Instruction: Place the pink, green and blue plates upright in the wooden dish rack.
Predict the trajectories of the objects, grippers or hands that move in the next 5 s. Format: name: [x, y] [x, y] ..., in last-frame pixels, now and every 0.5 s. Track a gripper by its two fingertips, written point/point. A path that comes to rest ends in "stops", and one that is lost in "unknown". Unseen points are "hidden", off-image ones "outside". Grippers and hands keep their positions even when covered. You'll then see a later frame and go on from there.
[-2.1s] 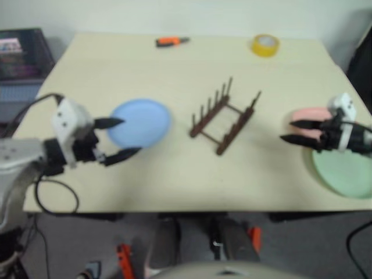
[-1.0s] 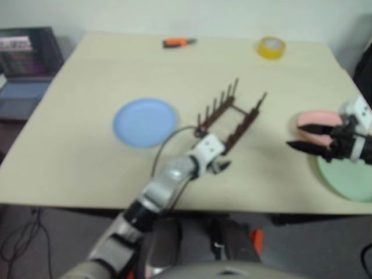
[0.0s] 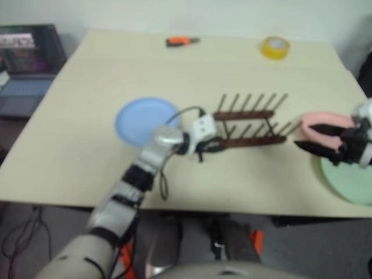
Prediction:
dark wooden dish rack: [251, 124] [263, 132] [265, 134] [263, 134] [259, 129] [251, 114] [253, 112] [256, 112] [262, 112] [256, 110] [256, 110]
pink plate: [335, 131] [333, 130] [332, 129] [332, 129] [329, 127] [320, 123] [326, 126] [330, 127] [337, 129] [331, 124] [339, 119]
green plate: [359, 173] [357, 171] [356, 170] [354, 170] [349, 167] [341, 161] [346, 164] [351, 167] [358, 170] [349, 164] [349, 164]
blue plate: [147, 121] [146, 122] [145, 123] [144, 123] [142, 123] [139, 124] [139, 124] [140, 124] [144, 124] [140, 123] [140, 123]
left gripper: [221, 139]/[227, 145] [229, 147]/[234, 154] [228, 137]/[230, 157] [230, 131]/[237, 156] [232, 132]/[249, 151] [223, 115]/[240, 133] [190, 105]/[208, 123] [148, 93]/[167, 113] [177, 104]/[193, 128] [207, 118]/[221, 145] [206, 116]/[219, 142]
right gripper: [294, 142]/[308, 127] [297, 147]/[312, 130] [297, 162]/[311, 146] [289, 164]/[302, 151] [276, 150]/[288, 142] [267, 134]/[276, 128] [282, 128]/[296, 117] [300, 123]/[321, 104] [307, 136]/[327, 120] [308, 139]/[321, 126] [317, 124]/[324, 119]

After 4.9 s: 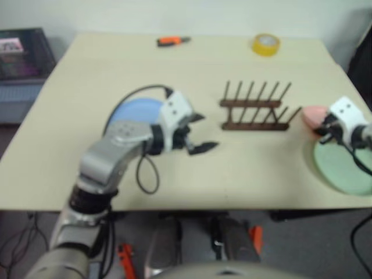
pink plate: [337, 124] [347, 96] [338, 24] [325, 42] [306, 68] [298, 77] [293, 90] stops
left gripper: [206, 117]/[219, 144] [206, 112]/[219, 138] [214, 110]/[226, 140] [210, 115]/[223, 144] [209, 116]/[221, 145] [208, 117]/[221, 146] [208, 117]/[220, 145] [197, 113]/[208, 140] [199, 128]/[208, 158] [207, 128]/[214, 158] [214, 130]/[220, 162]
right gripper: [314, 130]/[321, 125] [327, 101]/[335, 96] [348, 6]/[350, 7] [344, 22]/[347, 23] [319, 49]/[323, 51] [311, 55]/[316, 55] [323, 46]/[335, 47] [312, 112]/[334, 93] [303, 151]/[321, 135] [303, 158]/[322, 143] [304, 163]/[325, 150]

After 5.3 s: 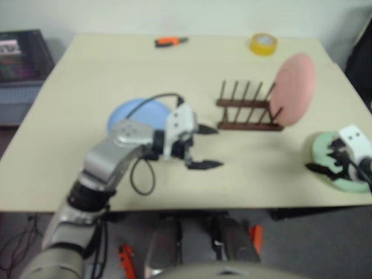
green plate: [347, 162] [347, 159] [348, 156] [363, 114] [341, 37] [301, 18] [280, 43] [268, 67] [265, 80] [260, 84] [264, 86]
left gripper: [219, 131]/[224, 164] [219, 132]/[225, 164] [219, 132]/[225, 164] [221, 131]/[227, 163] [219, 121]/[227, 152] [214, 118]/[224, 148] [212, 120]/[223, 150] [211, 120]/[222, 149] [209, 119]/[221, 149] [179, 103]/[195, 131] [117, 106]/[139, 121]
right gripper: [305, 166]/[326, 154] [311, 164]/[328, 155] [319, 162]/[330, 157] [340, 116]/[349, 113] [345, 35]/[351, 34] [315, 8]/[319, 9] [288, 32]/[291, 33] [272, 59]/[275, 59] [268, 64]/[271, 64] [286, 22]/[302, 17] [216, 69]/[231, 50]

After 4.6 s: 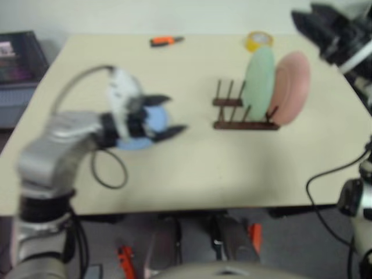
pink plate: [288, 88] [296, 91] [295, 91] [294, 91] [292, 90] [292, 90] [292, 90] [289, 89] [284, 88] [287, 90] [283, 89]
blue plate: [135, 124] [141, 123] [149, 123] [148, 123] [151, 80] [160, 85] [158, 83] [154, 84] [155, 68] [188, 8] [209, 24]
left gripper: [172, 99]/[188, 126] [103, 108]/[126, 119] [120, 121]/[131, 124] [121, 114]/[125, 110] [123, 59]/[126, 55] [134, 65]/[137, 61] [132, 63]/[135, 59] [117, 42]/[141, 47] [79, 19]/[107, 24] [89, 98]/[110, 120] [121, 108]/[138, 132]
right gripper: [291, 12]/[310, 5] [197, 84]/[212, 61] [196, 99]/[210, 76] [195, 114]/[207, 90] [159, 141]/[163, 112] [162, 127]/[169, 112] [164, 117]/[169, 111] [165, 115]/[169, 110] [165, 94]/[169, 90] [181, 12]/[185, 12] [203, 34]/[207, 33]

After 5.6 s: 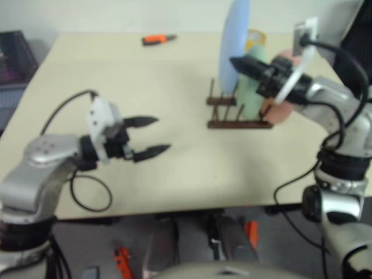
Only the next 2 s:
blue plate: [234, 44] [230, 55] [227, 69] [224, 85] [223, 85]
left gripper: [159, 120]/[171, 145] [158, 121]/[170, 146] [156, 121]/[169, 146] [156, 122]/[167, 147] [109, 89]/[126, 117]
right gripper: [230, 59]/[234, 58] [227, 71]/[231, 70] [226, 81]/[230, 80] [242, 60]/[259, 49] [306, 98]/[318, 84]

